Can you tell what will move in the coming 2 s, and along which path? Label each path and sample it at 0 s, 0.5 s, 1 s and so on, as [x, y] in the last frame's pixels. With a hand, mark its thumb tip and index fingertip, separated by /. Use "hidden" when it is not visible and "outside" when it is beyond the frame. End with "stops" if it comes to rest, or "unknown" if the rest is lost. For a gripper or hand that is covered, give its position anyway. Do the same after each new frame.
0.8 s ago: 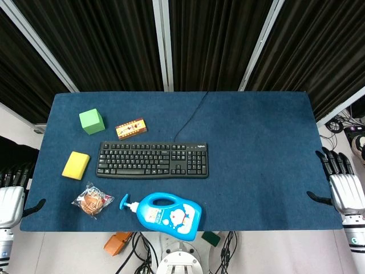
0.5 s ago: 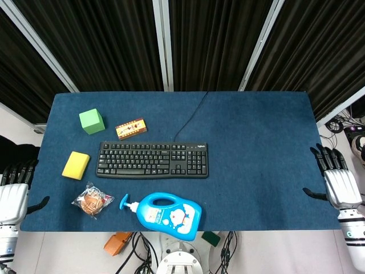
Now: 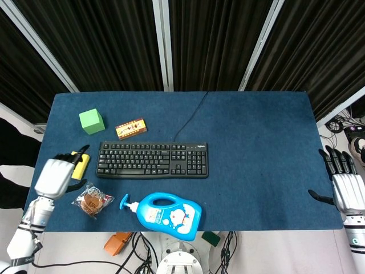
left hand: [86, 181]/[88, 146] [119, 174]/[127, 150] [140, 170]/[150, 154] [142, 172]/[152, 157] [142, 172]/[152, 158]
right hand: [309, 191]/[319, 150] [311, 192]/[322, 152] [312, 194]/[323, 153] [313, 194]/[325, 153] [314, 195]/[327, 154]

